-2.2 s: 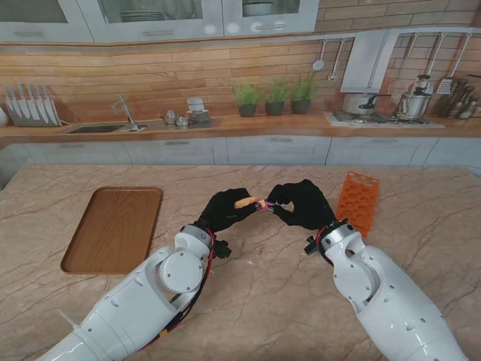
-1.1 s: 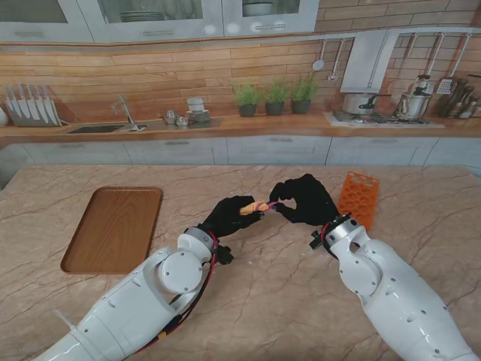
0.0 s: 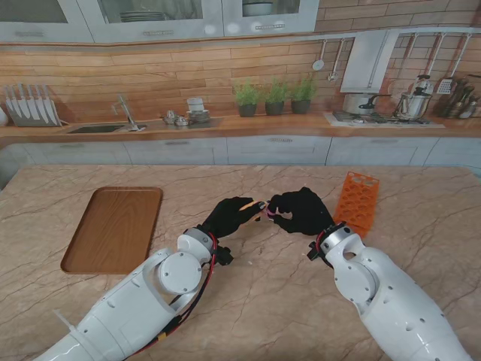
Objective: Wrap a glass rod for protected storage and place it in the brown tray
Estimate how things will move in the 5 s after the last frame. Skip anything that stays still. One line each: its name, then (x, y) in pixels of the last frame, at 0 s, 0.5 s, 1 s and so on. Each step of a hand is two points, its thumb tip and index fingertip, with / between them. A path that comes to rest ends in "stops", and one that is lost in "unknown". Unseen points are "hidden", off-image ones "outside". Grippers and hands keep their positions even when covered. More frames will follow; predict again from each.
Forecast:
rod wrapped in orange cloth: (243, 215) (243, 220) (243, 221) (243, 221) (243, 221) (243, 224) (243, 226) stops
left robot hand: (264, 205)/(254, 202) (262, 204)/(256, 204) (264, 207)/(259, 206) (263, 207)/(259, 208) (263, 208)/(259, 210) (264, 212)/(258, 213) (265, 214)/(258, 214) (265, 214)/(258, 213) (265, 214)/(258, 213) (266, 215)/(258, 214) (266, 217)/(259, 216)

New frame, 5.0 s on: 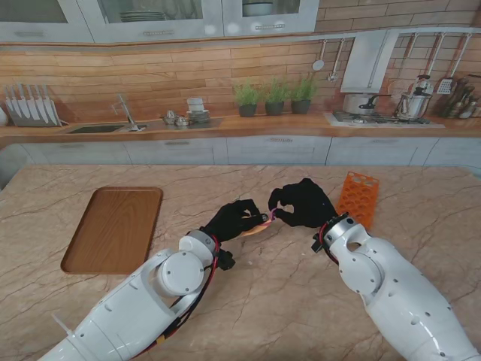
pink elastic band: (270, 217) (268, 218) (267, 219) (267, 221) (265, 224) (265, 226) (268, 225) (268, 222) (269, 218) (269, 216) (267, 215)
left robot hand: (266, 217)/(259, 216) (267, 218)/(260, 217) (267, 217)/(261, 217) (268, 216)/(261, 218) (268, 217)/(260, 219) (267, 221)/(260, 220) (269, 222)/(262, 218) (270, 219)/(262, 216) (269, 218)/(262, 214) (268, 217)/(264, 210) (264, 215)/(265, 206)
right robot hand: (274, 213)/(271, 208) (270, 212)/(267, 209) (269, 213)/(267, 209) (269, 216)/(268, 210) (267, 219)/(267, 213) (266, 221)/(267, 214) (268, 218)/(271, 213) (269, 216)/(273, 212) (272, 213)/(275, 210) (274, 217)/(275, 210) (271, 222)/(271, 209)

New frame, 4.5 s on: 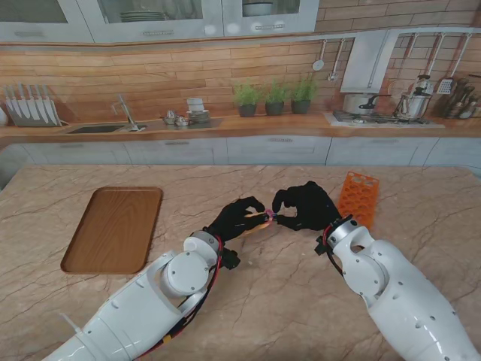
rod wrapped in orange cloth: (244, 228) (243, 226) (241, 221) (241, 218) (239, 216) (228, 207) (200, 196) (169, 192) (162, 193) (171, 192) (172, 190)
pink elastic band: (269, 216) (267, 215) (265, 214) (262, 212) (258, 209) (247, 200) (220, 188) (190, 183) (183, 185) (191, 183) (191, 180)
left robot hand: (268, 217)/(264, 210) (263, 215)/(265, 205) (261, 218)/(267, 201) (258, 218)/(267, 202) (258, 218)/(265, 202) (248, 208)/(251, 193) (224, 195)/(222, 180) (200, 192)/(190, 171) (195, 196)/(183, 166) (201, 192)/(194, 173) (198, 185)/(198, 175)
right robot hand: (274, 217)/(275, 211) (271, 222)/(271, 209) (269, 222)/(269, 208) (263, 216)/(266, 203) (262, 217)/(262, 201) (265, 210)/(268, 189) (264, 204)/(268, 182) stops

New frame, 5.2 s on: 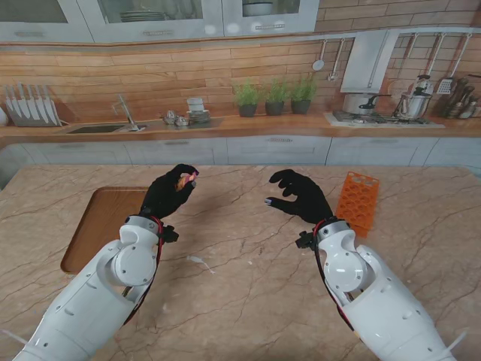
rod wrapped in orange cloth: (171, 190) (162, 192) (139, 201) (115, 211) (92, 220) (87, 230) (89, 238) stops
pink elastic band: (189, 178) (182, 180) (159, 189) (135, 198) (111, 208) (108, 216) (110, 223) hidden hidden hidden (110, 226)
left robot hand: (195, 183)/(198, 174) (186, 187)/(189, 175) (163, 195)/(162, 181) (138, 204)/(133, 187) (113, 213)/(105, 193) (111, 224)/(102, 200) (118, 235)/(107, 207) (121, 231)/(107, 204) (137, 222)/(123, 194) (170, 211)/(159, 181) (199, 216)/(195, 185)
right robot hand: (265, 201)/(270, 181) (265, 200)/(269, 181) (264, 200)/(268, 182) (263, 200)/(267, 182) (262, 199)/(265, 182) (262, 200)/(265, 182) (262, 200)/(264, 182) (262, 198)/(265, 182) (261, 199)/(263, 183) (258, 202)/(261, 185) (255, 205)/(256, 185)

